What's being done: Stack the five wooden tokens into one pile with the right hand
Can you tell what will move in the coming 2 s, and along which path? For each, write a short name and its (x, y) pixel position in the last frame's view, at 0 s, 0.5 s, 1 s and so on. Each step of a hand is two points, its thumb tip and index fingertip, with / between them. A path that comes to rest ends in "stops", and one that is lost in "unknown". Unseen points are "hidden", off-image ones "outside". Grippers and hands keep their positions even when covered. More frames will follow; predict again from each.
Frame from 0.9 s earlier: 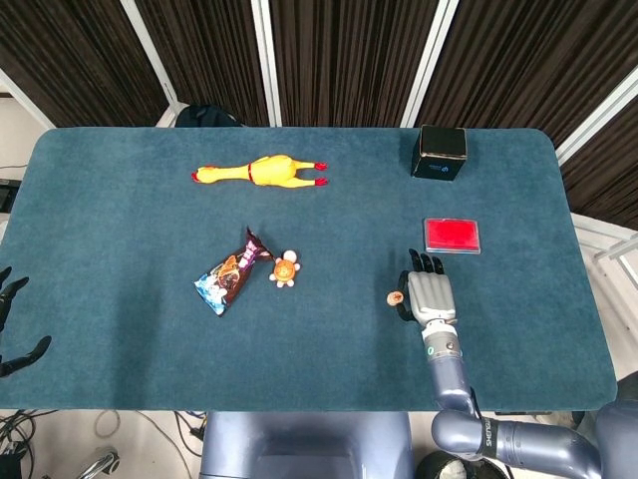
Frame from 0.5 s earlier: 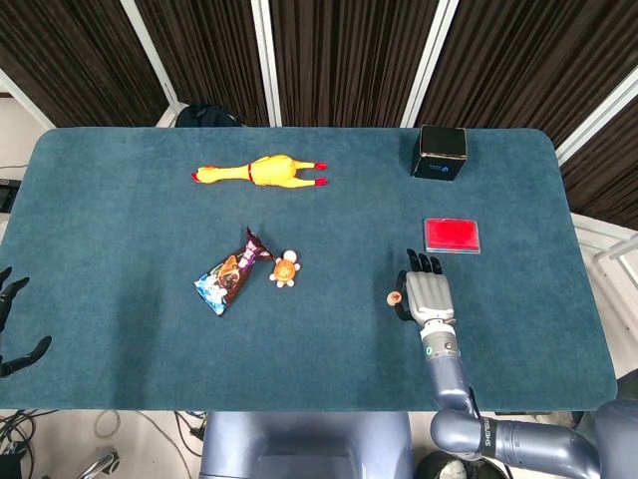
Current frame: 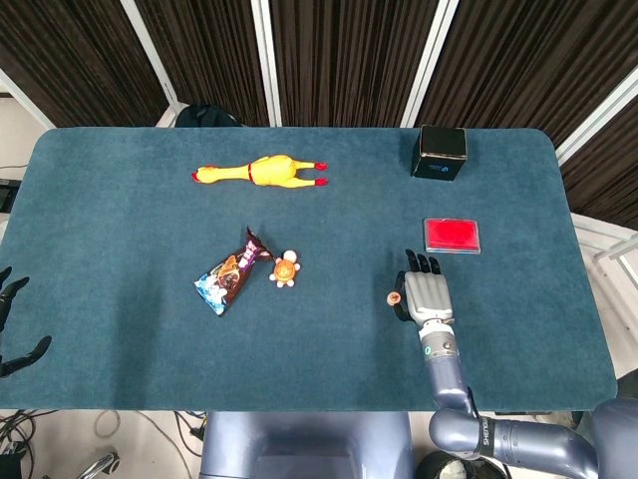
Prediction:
right robot hand: (397, 303)/(398, 290) (396, 302)/(397, 289) (397, 301)/(397, 286) (400, 300)/(398, 283) (432, 298)/(430, 258)

